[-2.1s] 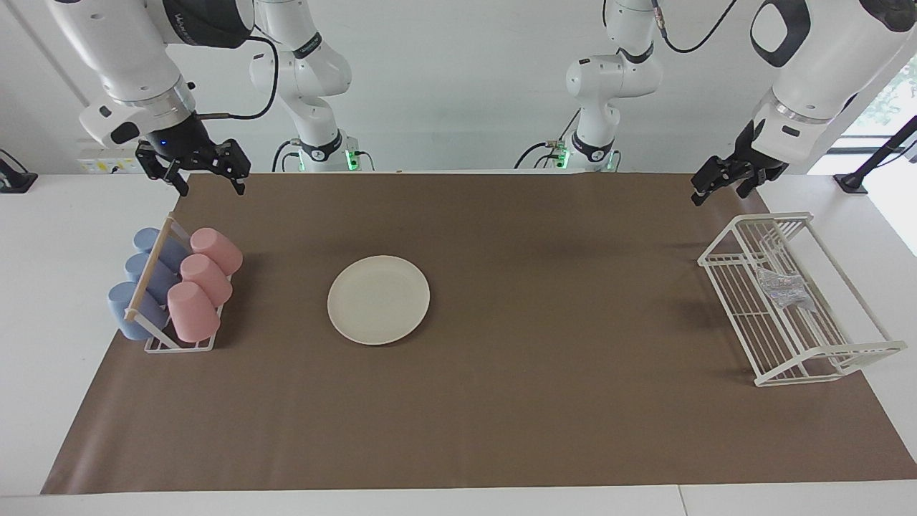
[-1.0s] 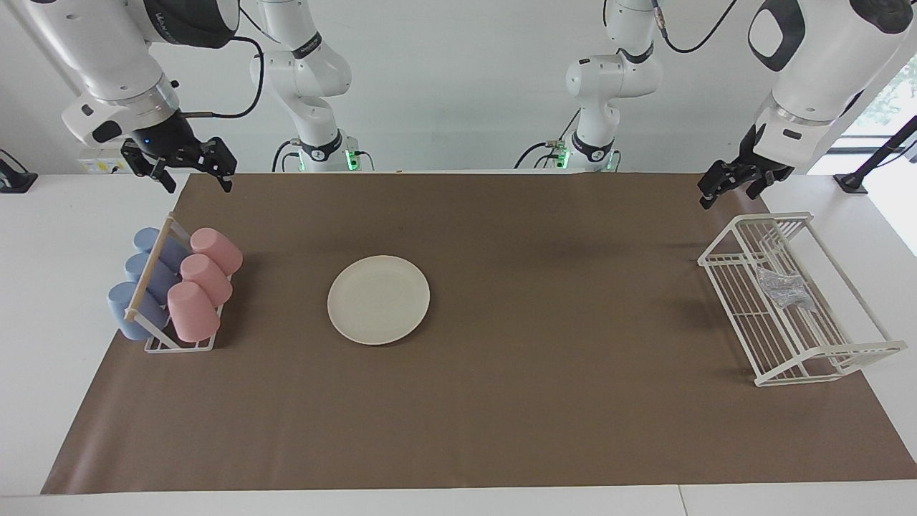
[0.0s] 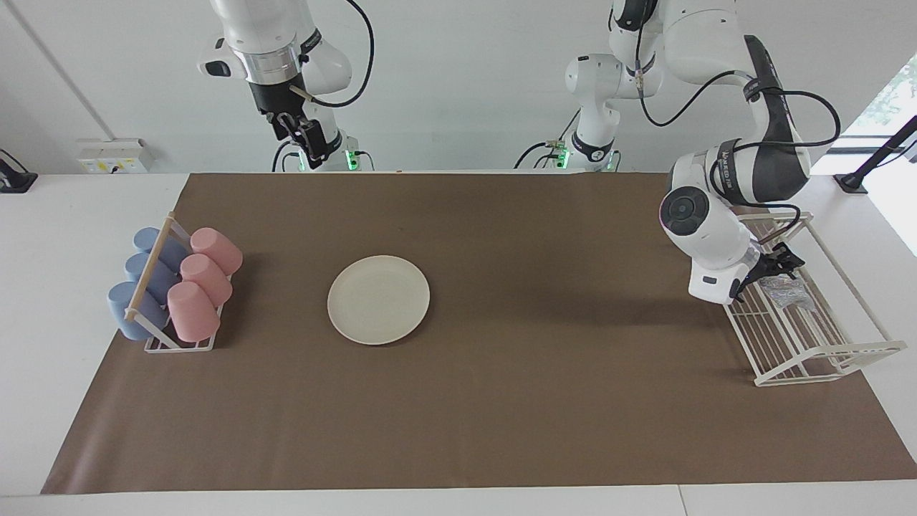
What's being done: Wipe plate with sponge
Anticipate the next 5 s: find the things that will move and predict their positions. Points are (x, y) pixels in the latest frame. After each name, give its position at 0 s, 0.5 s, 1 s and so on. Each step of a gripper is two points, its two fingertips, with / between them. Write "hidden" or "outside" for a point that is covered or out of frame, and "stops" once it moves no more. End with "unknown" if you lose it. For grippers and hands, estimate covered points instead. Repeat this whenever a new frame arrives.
silver mesh sponge: (785, 290) (785, 290) (788, 290) (791, 290) (749, 265) (662, 222) (589, 205) (536, 200) (518, 199) stops
robot's left gripper: (740, 295)/(787, 273) (757, 300)/(803, 278) (777, 293)/(785, 290) (785, 292)/(787, 290) (734, 257)/(736, 256) (685, 220)/(686, 219) (611, 203)/(612, 203) (541, 192)/(542, 193) (526, 191)/(526, 192) stops
robot's right gripper: (284, 140)/(315, 166) (326, 152)/(343, 182) (352, 152)/(367, 181) (398, 148)/(406, 177) (407, 144)/(414, 174) (426, 151)/(428, 180) (479, 158)/(486, 190) (501, 172)/(509, 205) (504, 177)/(513, 210) (500, 176)/(509, 208) (506, 182)/(513, 206)

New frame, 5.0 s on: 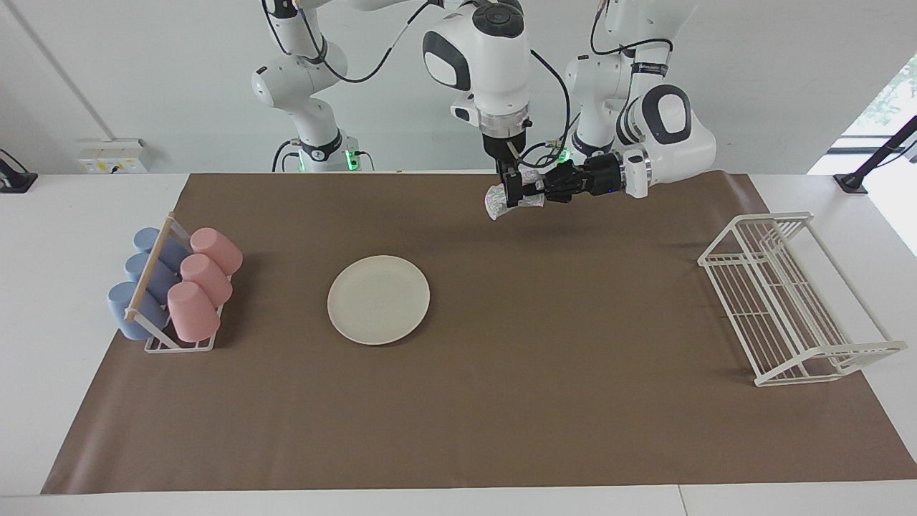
silver mesh sponge: (513, 198) (512, 195) (504, 201) (456, 241) (430, 268) (408, 278) (375, 293) (375, 294) (394, 285) (373, 296) (378, 294)
robot's left gripper: (526, 191)/(526, 192) (524, 189)/(524, 191) (530, 181)/(529, 198) (539, 190)/(540, 210) (550, 211)/(566, 227) (578, 218)/(600, 232) stops
robot's right gripper: (506, 182)/(513, 206) (509, 195)/(510, 199) (508, 196)/(509, 199) (445, 249)/(446, 252) (417, 272)/(418, 275) (395, 280)/(397, 283) (369, 296)/(370, 299) (365, 298)/(367, 300) (390, 289)/(392, 291) (361, 302)/(363, 304) (369, 300)/(371, 302)

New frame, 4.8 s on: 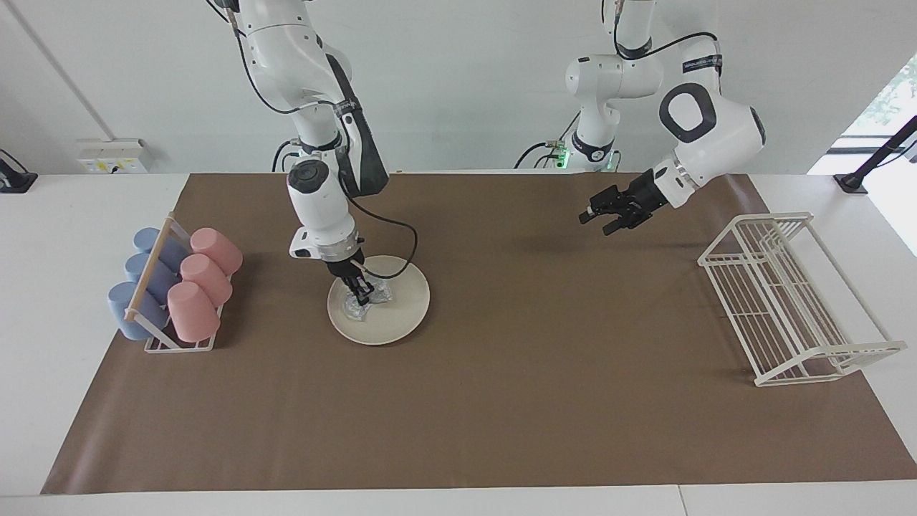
silver mesh sponge: (367, 298) (393, 288) (420, 276) (449, 252) (461, 196) (471, 174) (475, 172) (476, 172) (476, 172) (481, 180) (496, 206)
robot's left gripper: (582, 221)/(603, 232) (582, 221)/(603, 232) (583, 222)/(604, 233) (581, 223)/(604, 233) (546, 198)/(556, 217) (516, 171)/(520, 195) (503, 160)/(507, 185) (493, 165)/(495, 174) (494, 168)/(494, 169) (497, 174)/(498, 175) (508, 206)/(508, 206)
robot's right gripper: (362, 302)/(364, 304) (391, 292)/(393, 294) (397, 292)/(398, 294) (447, 256)/(449, 258) (454, 195)/(456, 198) (468, 177)/(469, 180) (472, 174)/(474, 177) (472, 174)/(474, 177) (472, 172)/(475, 179) (438, 165)/(464, 186) (332, 197)/(370, 211)

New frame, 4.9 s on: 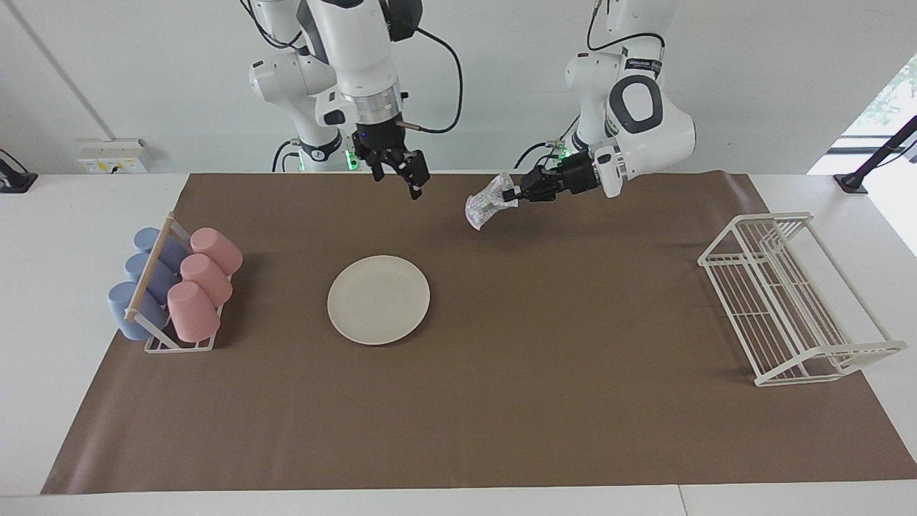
silver mesh sponge: (490, 202) (532, 231) (586, 234) (645, 235) (718, 231) (785, 247) (791, 262) (787, 270) (784, 275) (780, 275) (777, 273)
robot's left gripper: (506, 203)/(507, 203) (535, 227)/(536, 227) (578, 232)/(579, 232) (641, 224)/(643, 223) (718, 221)/(719, 220) (763, 247)/(765, 246) (773, 267)/(775, 265) (768, 276)/(770, 275) (767, 279)/(768, 278) (751, 289)/(781, 268) (744, 292)/(783, 264)
robot's right gripper: (349, 191)/(386, 206) (257, 216)/(300, 223) (239, 217)/(286, 217) (196, 217)/(248, 211) (199, 205)/(251, 206) (194, 207)/(246, 206) (173, 209)/(225, 208) (178, 209)/(230, 208) (178, 209)/(231, 208) stops

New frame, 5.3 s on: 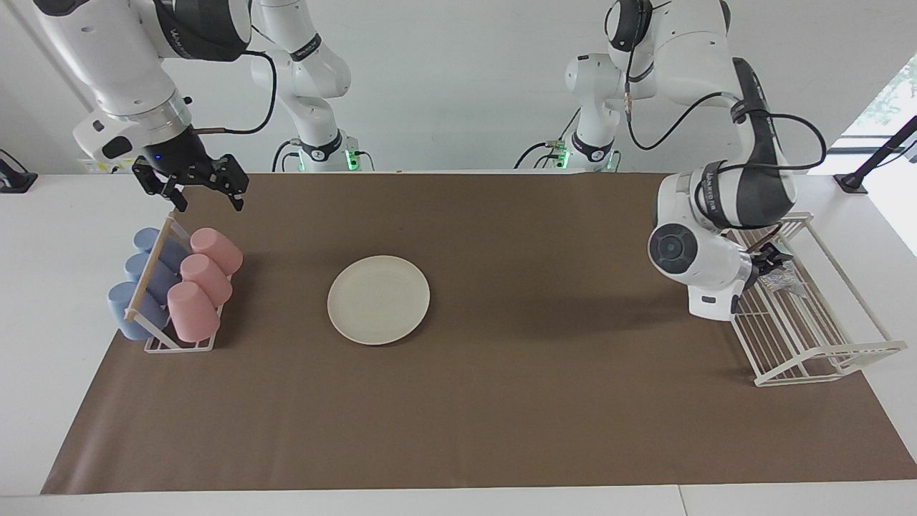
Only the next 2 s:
robot's left gripper: (739, 290)/(781, 262) (728, 256)/(769, 230) (719, 190)/(760, 177) (691, 202)/(733, 196) (692, 188)/(735, 182)

